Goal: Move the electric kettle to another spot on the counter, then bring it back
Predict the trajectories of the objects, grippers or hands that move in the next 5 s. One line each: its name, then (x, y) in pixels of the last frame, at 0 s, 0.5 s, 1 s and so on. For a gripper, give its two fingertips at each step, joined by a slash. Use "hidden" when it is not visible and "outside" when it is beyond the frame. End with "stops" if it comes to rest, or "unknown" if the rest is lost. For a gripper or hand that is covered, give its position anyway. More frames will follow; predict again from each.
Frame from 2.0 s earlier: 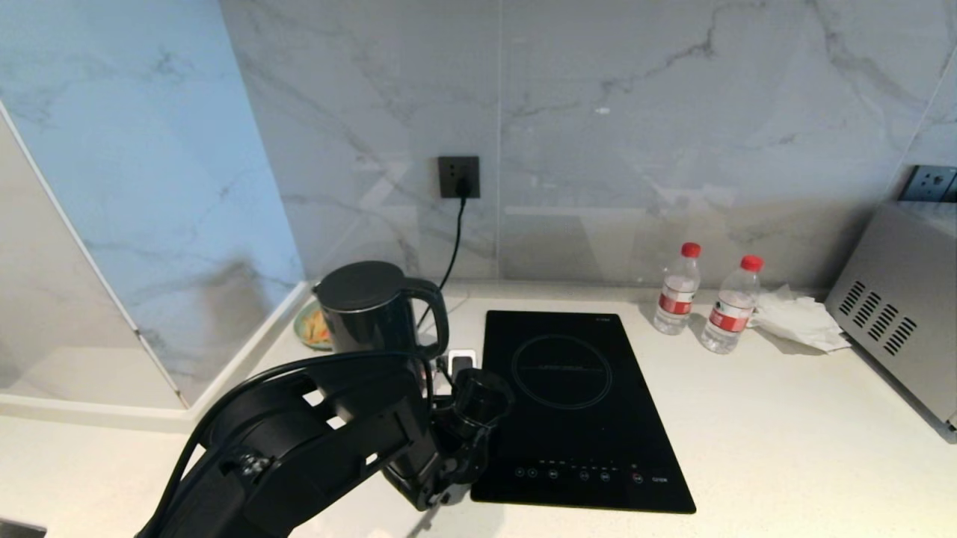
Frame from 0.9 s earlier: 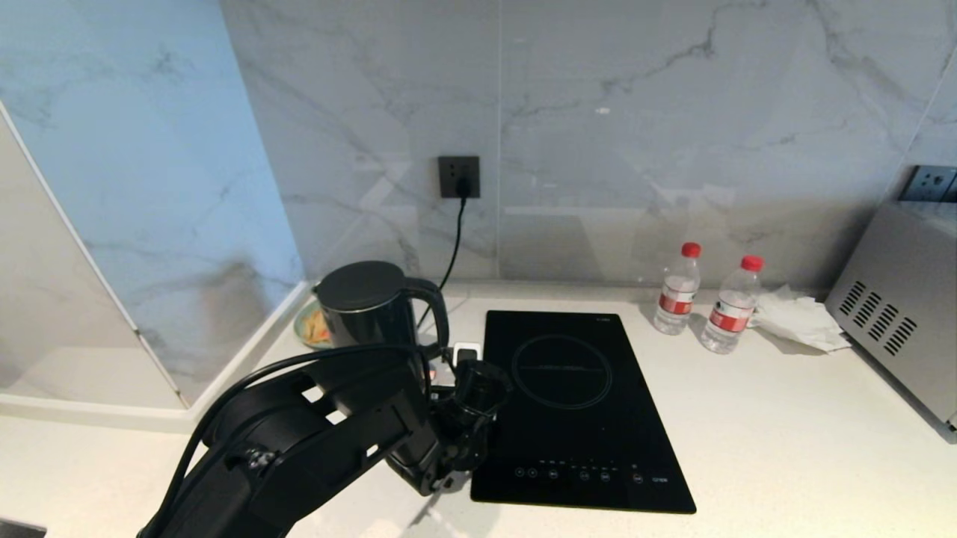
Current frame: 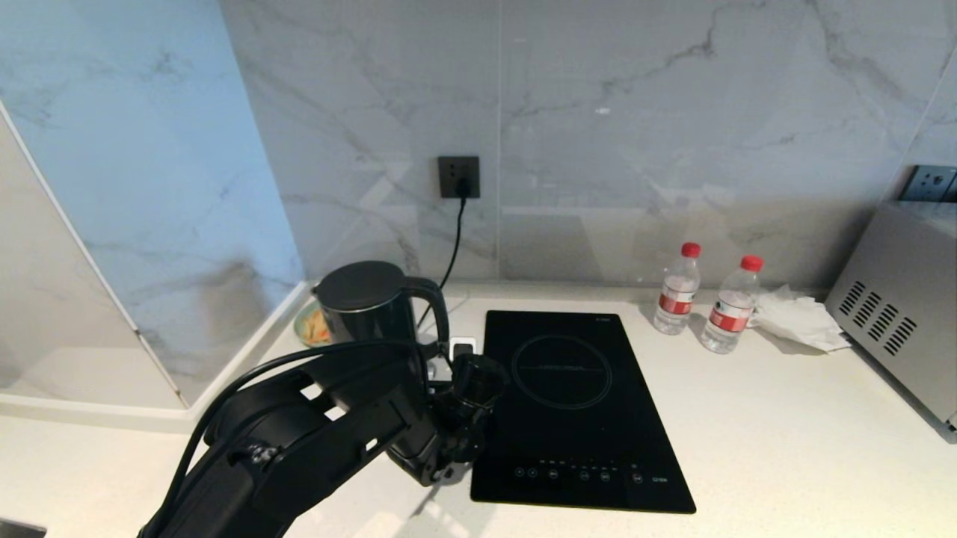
robot's left gripper: (430, 373)/(485, 372) (440, 380)/(497, 381) (453, 384)/(514, 389) (434, 332)/(497, 330) (412, 303)/(473, 298) (403, 277)/(463, 271) (418, 298)/(477, 294) (420, 305)/(478, 297) (425, 294)/(482, 286) (422, 281)/(478, 272) (402, 279)/(456, 270)

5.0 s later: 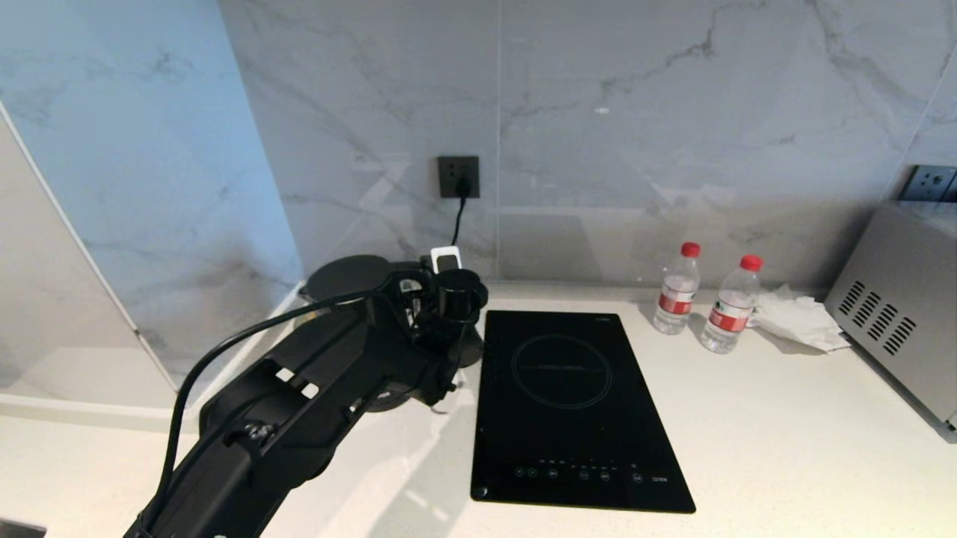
black electric kettle: (368, 326) (371, 326) (366, 327) (356, 320) (346, 311) (331, 308) (292, 319) (244, 340) (222, 367) (196, 393) (169, 417)
robot's left gripper: (402, 279)/(456, 270) (412, 275)/(444, 269) (417, 284)/(430, 282) (398, 274)/(411, 272) (398, 250)/(412, 247) (385, 252)/(399, 249) (342, 260)/(357, 257) (297, 277)/(314, 274) (278, 313)/(295, 310) (245, 333)/(263, 329) (228, 358)/(245, 353)

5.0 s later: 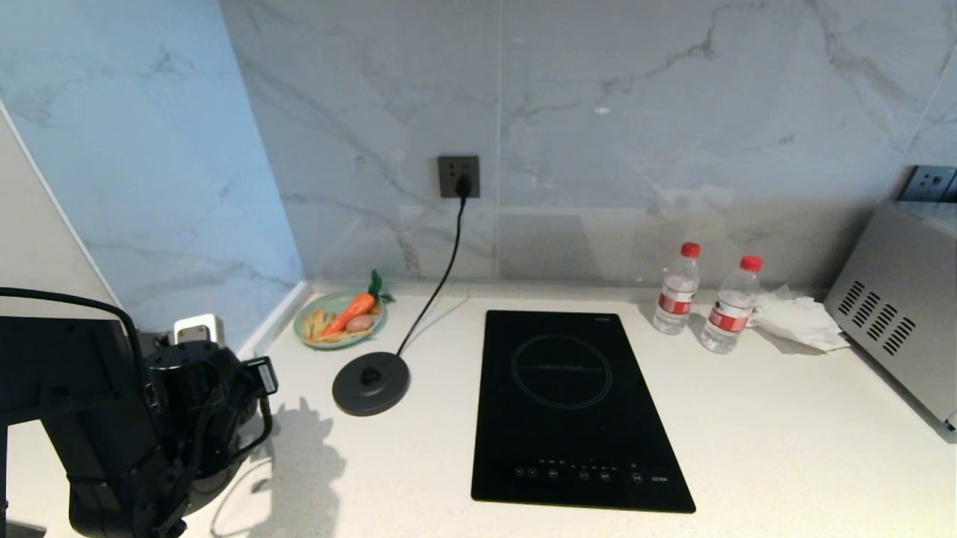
black electric kettle: (169, 417) (172, 417) (175, 415) (178, 405) (182, 395) (184, 388) (184, 388) (184, 387) (186, 388) stops
robot's left gripper: (228, 358)/(245, 353) (244, 369)/(260, 364) (234, 370)/(274, 359) (218, 374)/(280, 356) (214, 375)/(283, 355) (215, 370)/(286, 350) (234, 361)/(302, 341) (227, 366)/(293, 346) (214, 370)/(281, 349) (249, 344)/(314, 327) (262, 341)/(325, 324)

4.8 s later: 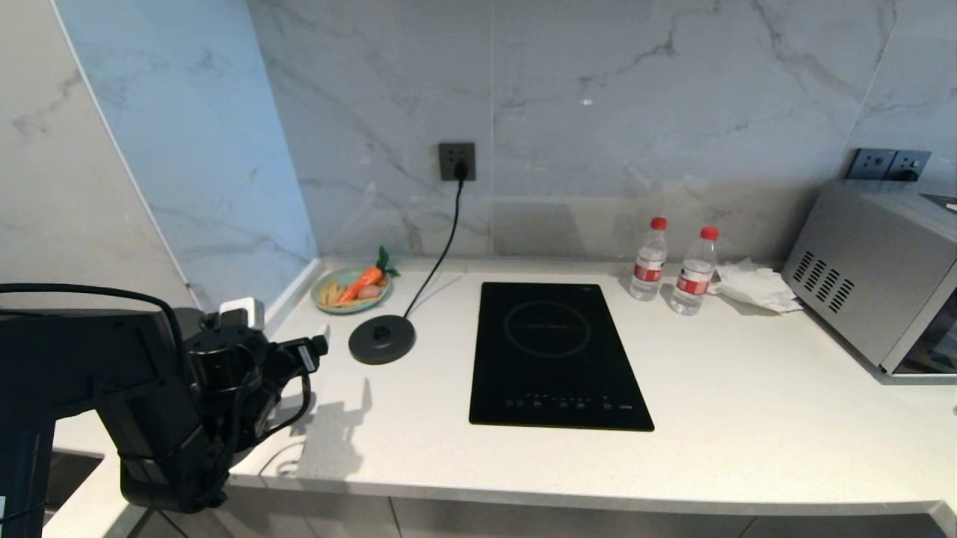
robot's left gripper: (262, 339)/(325, 323) (265, 336)/(327, 320) (255, 342)/(317, 325) (246, 355)/(310, 337) (243, 351)/(307, 333) (237, 358)/(303, 338) (233, 363)/(300, 342) (228, 367)/(295, 345) (238, 369)/(305, 348) (231, 372)/(298, 350) (227, 376)/(296, 353)

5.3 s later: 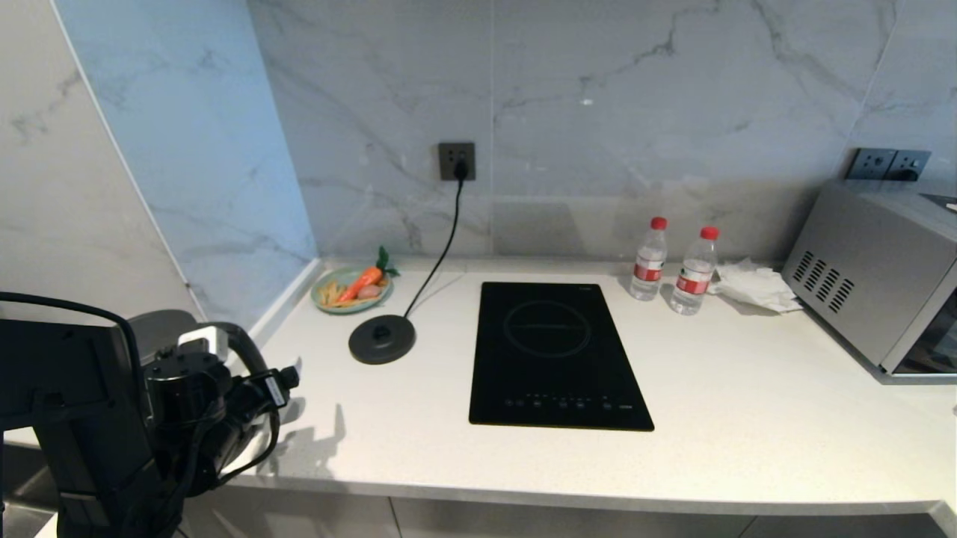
robot's left gripper: (225, 379)/(294, 356) (220, 381)/(289, 357) (216, 383)/(287, 359) (210, 385)/(282, 360) (200, 387)/(273, 361) (185, 395)/(260, 367) (144, 386)/(224, 354) (91, 384)/(174, 351) (71, 342)/(142, 308) (10, 364)/(94, 327) (29, 382)/(77, 366)

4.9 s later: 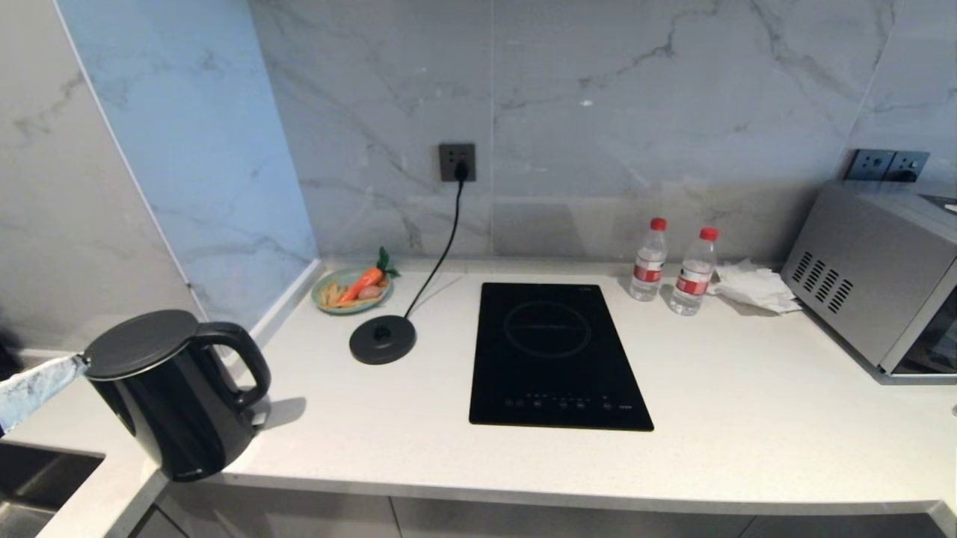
robot's left gripper: (27, 373)/(85, 353) (36, 427)/(39, 427) outside outside outside outside outside outside outside outside outside

